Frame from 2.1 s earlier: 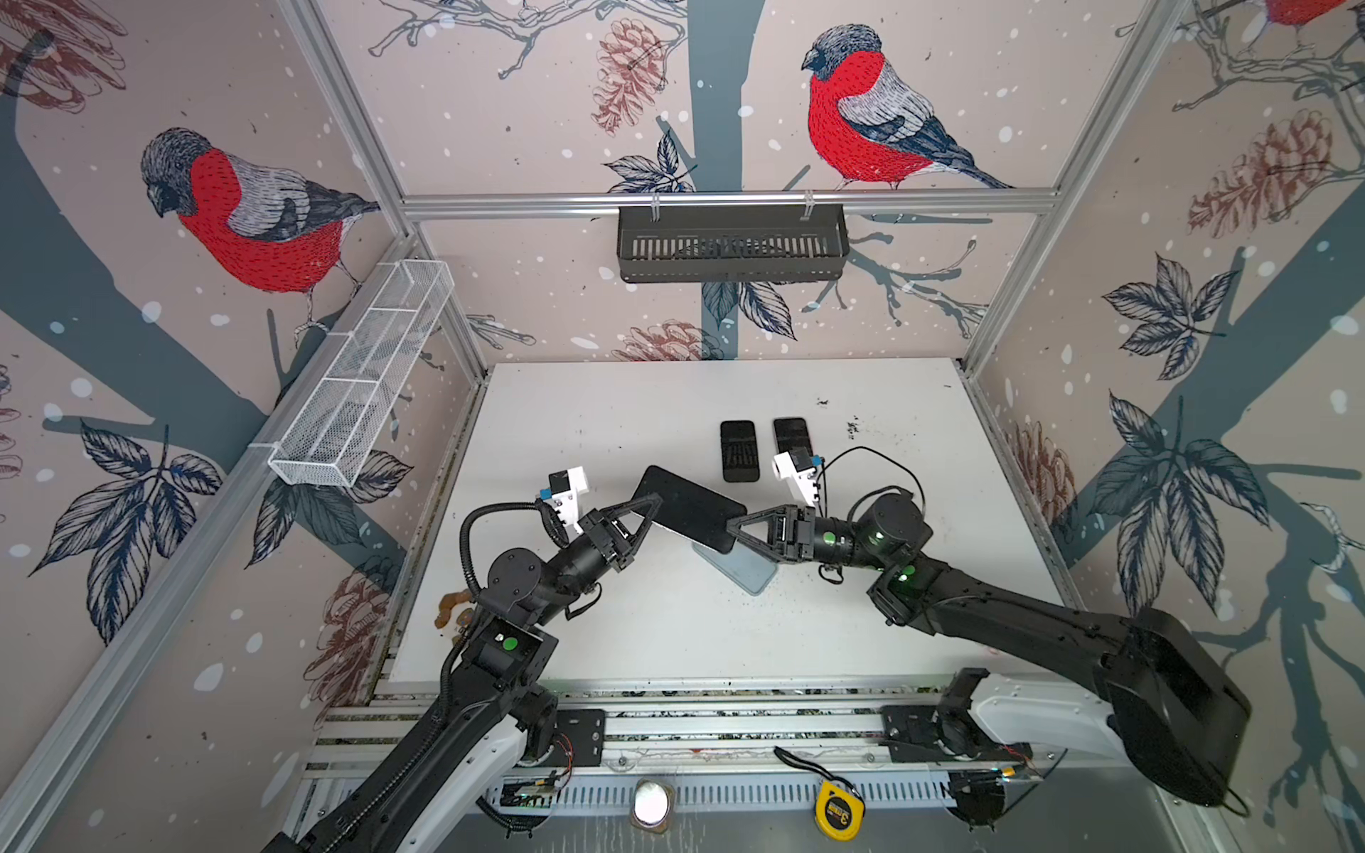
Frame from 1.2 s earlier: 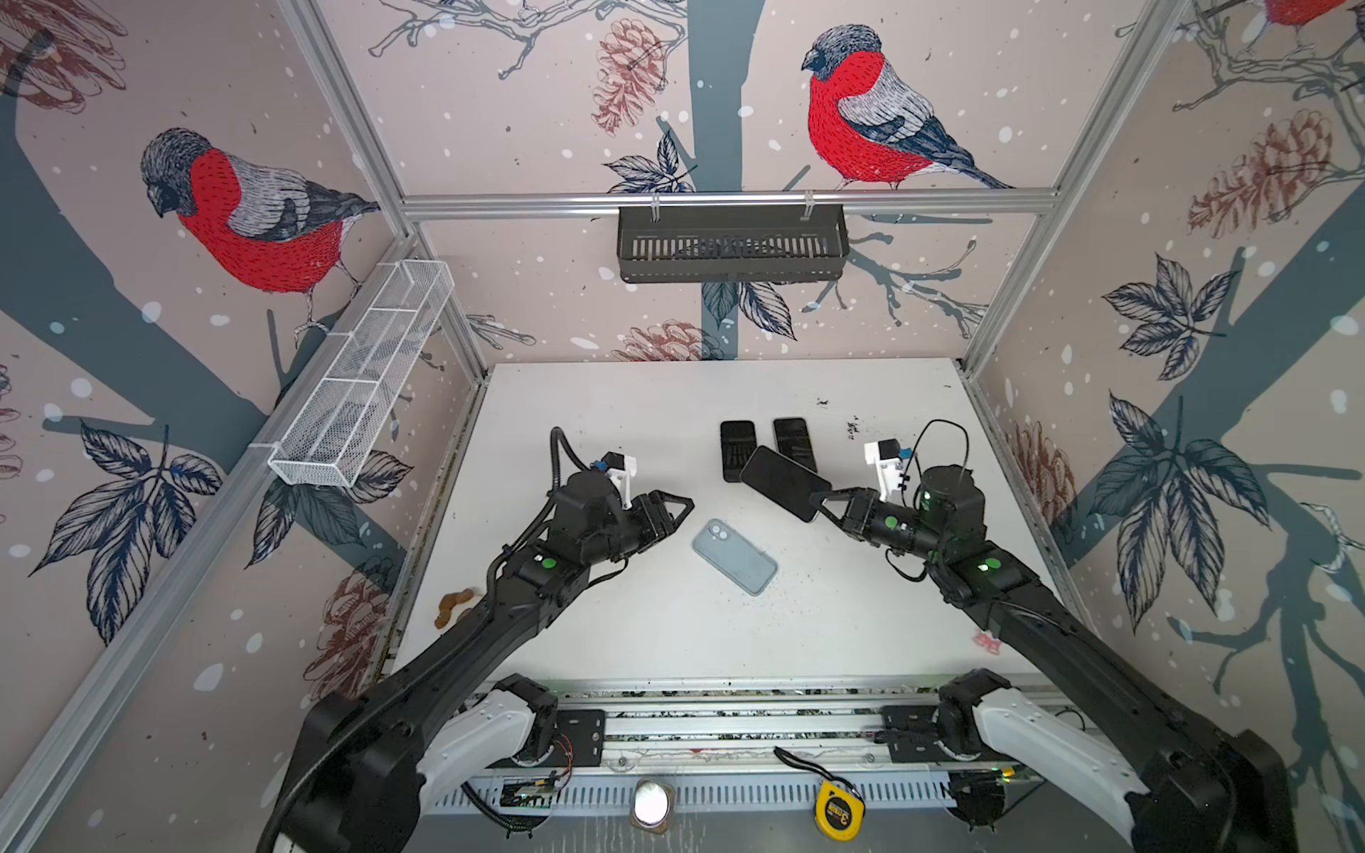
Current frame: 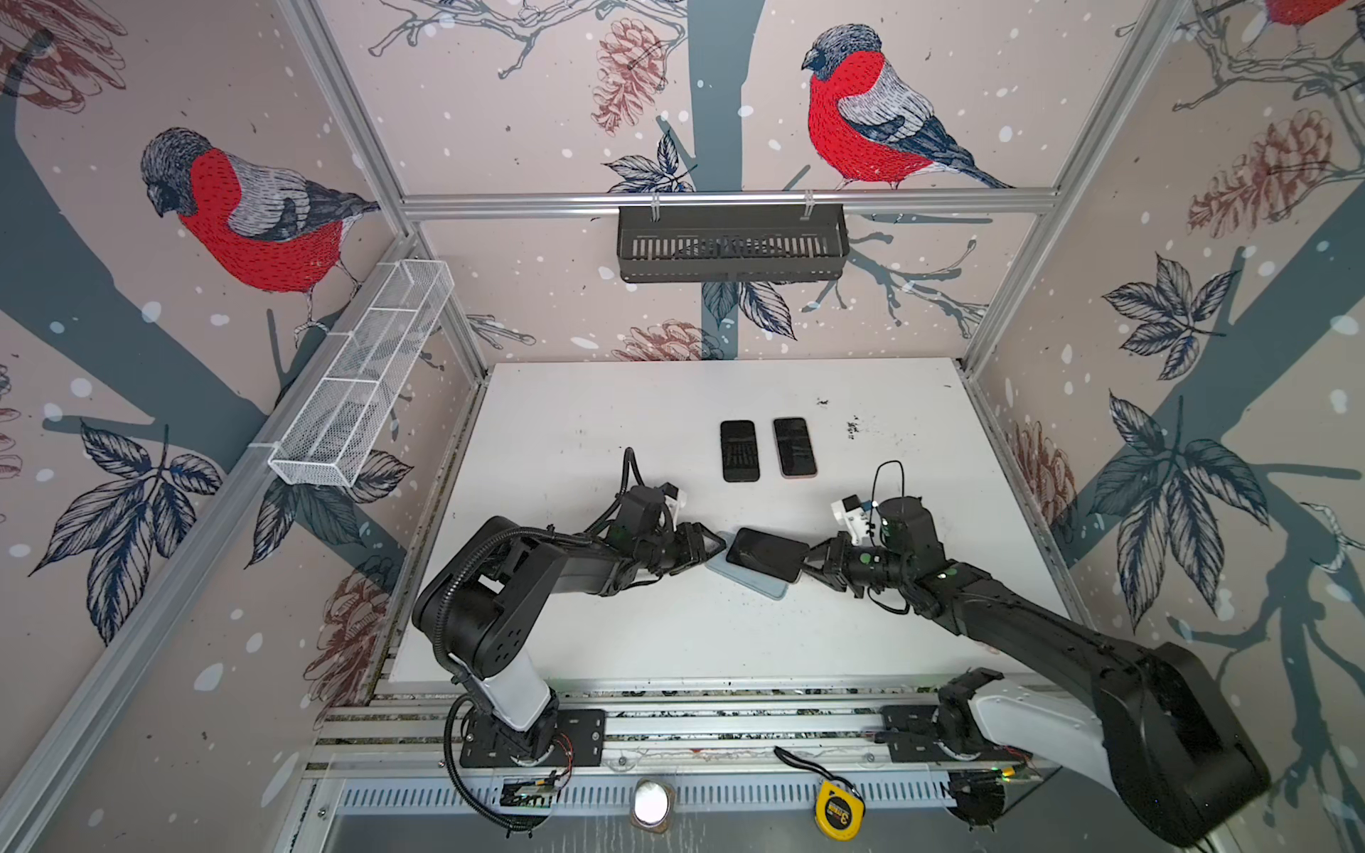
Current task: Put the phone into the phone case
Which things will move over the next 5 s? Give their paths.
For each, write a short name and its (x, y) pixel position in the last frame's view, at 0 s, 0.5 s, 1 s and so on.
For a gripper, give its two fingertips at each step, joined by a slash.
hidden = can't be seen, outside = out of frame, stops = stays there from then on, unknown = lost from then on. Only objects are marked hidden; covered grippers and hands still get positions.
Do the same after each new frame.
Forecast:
light blue phone case: (747, 565) (751, 567) (756, 570) (760, 572) (761, 577) stops
robot's left gripper: (707, 554)/(725, 545) (715, 554)/(732, 547) (716, 558)/(729, 552) (721, 560)/(734, 555) (726, 557)/(739, 552) (725, 561)/(738, 556) stops
robot's right gripper: (793, 560)/(794, 561) (797, 560)/(799, 562) (796, 569)/(798, 571) (793, 573)/(794, 576) (788, 576)/(790, 578) (792, 573)/(804, 586) (808, 566)/(826, 573) (804, 594)/(814, 597) stops

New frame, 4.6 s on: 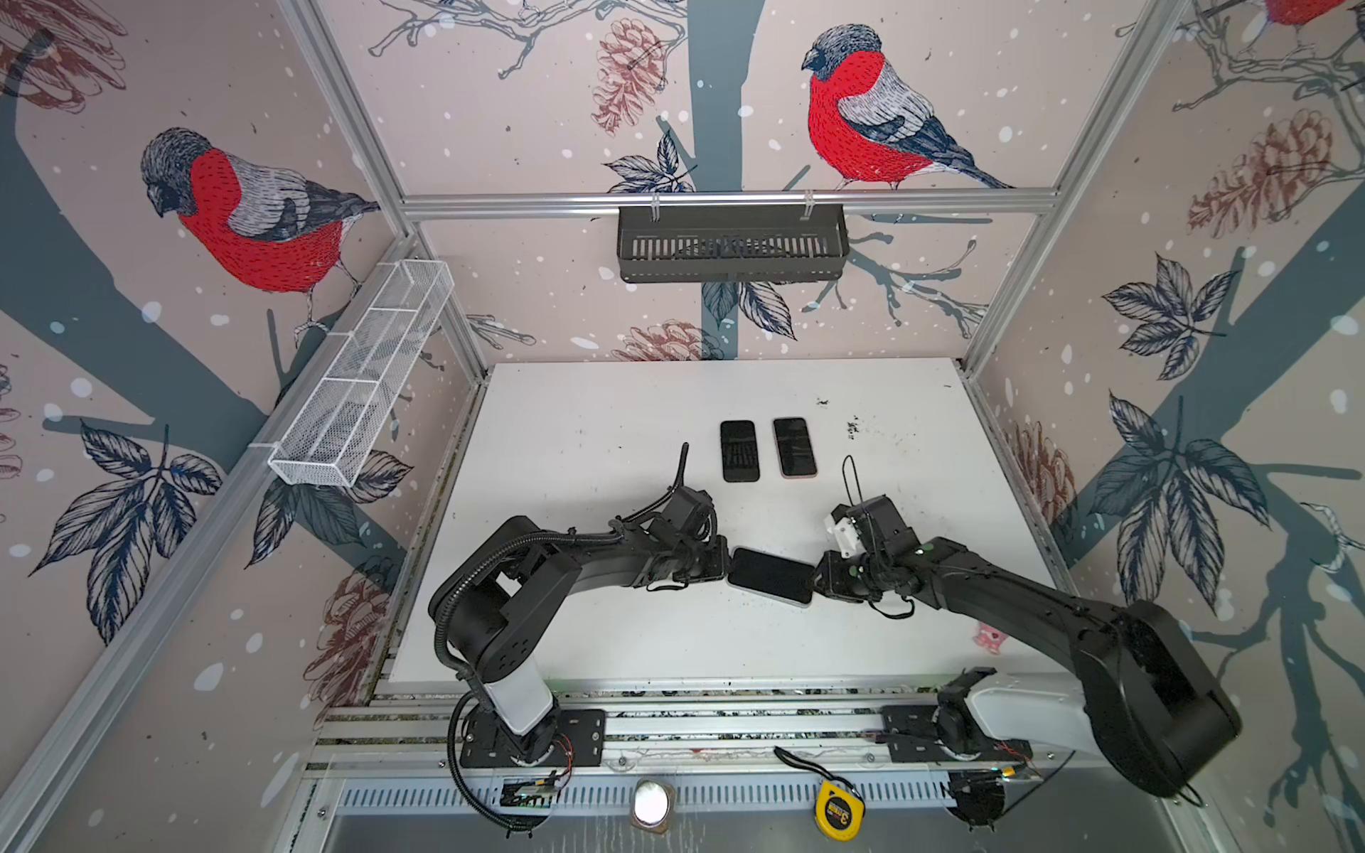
robot's left gripper: (728, 568)/(733, 567) (729, 571)/(734, 570) (730, 571)/(735, 570) (727, 569)/(732, 569) (727, 586)/(735, 587) (730, 577)/(739, 576) (746, 595)/(756, 596) (747, 617)/(759, 618) stops
robot's right gripper: (807, 584)/(816, 586) (806, 597)/(811, 598) (807, 600)/(810, 601) (811, 591)/(811, 591) (812, 549)/(816, 550) (797, 596)/(801, 596) (795, 593)/(804, 593) (795, 611)/(804, 610) (791, 616)/(798, 614) stops

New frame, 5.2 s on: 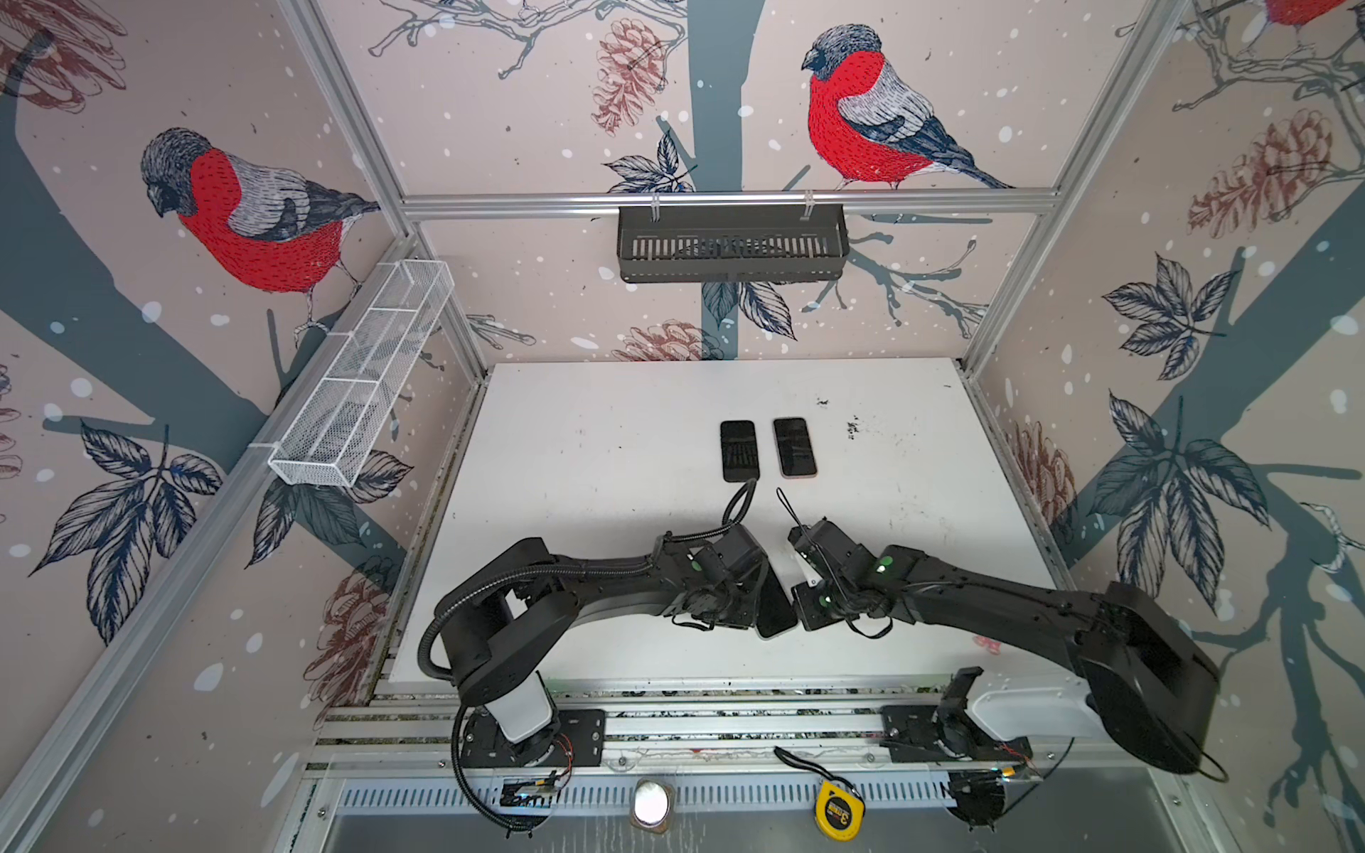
black smartphone: (764, 593) (764, 593) (764, 593) (763, 592) (762, 591) (747, 570) (702, 498) (693, 467) stops
light blue phone case: (764, 593) (764, 593) (764, 593) (763, 592) (762, 591) (747, 570) (702, 499) (693, 469) stops
robot's left gripper: (743, 614)/(754, 616) (696, 564)/(715, 565) (643, 553)/(664, 552) (590, 537)/(613, 537) (575, 544)/(598, 544) (576, 541)/(599, 541) (574, 543)/(595, 543) (579, 544)/(600, 545) (577, 544)/(607, 545) (568, 533)/(623, 530) (537, 516)/(590, 497)
robot's right gripper: (793, 611)/(801, 609) (793, 598)/(813, 593) (774, 629)/(795, 620) (732, 573)/(762, 562) (748, 612)/(793, 591) (733, 589)/(768, 576) (669, 495)/(703, 491) (675, 472)/(708, 474) (673, 471)/(712, 472) (806, 434)/(861, 440) (892, 484)/(949, 493)

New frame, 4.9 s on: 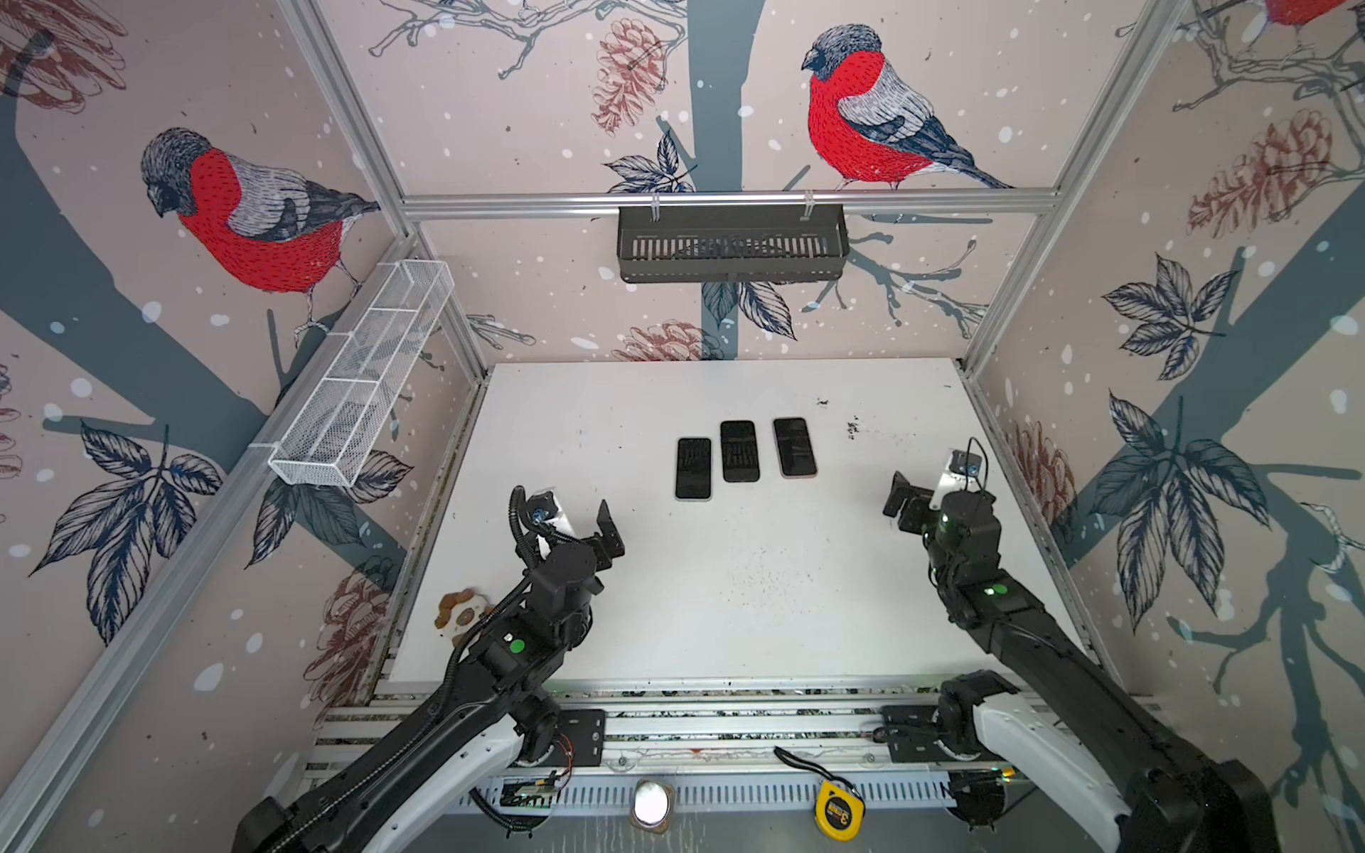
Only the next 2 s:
robot's left gripper: (548, 518)/(603, 504) (519, 497)/(569, 470) (503, 530)/(557, 511) (495, 487)/(548, 469) (506, 489)/(559, 475)

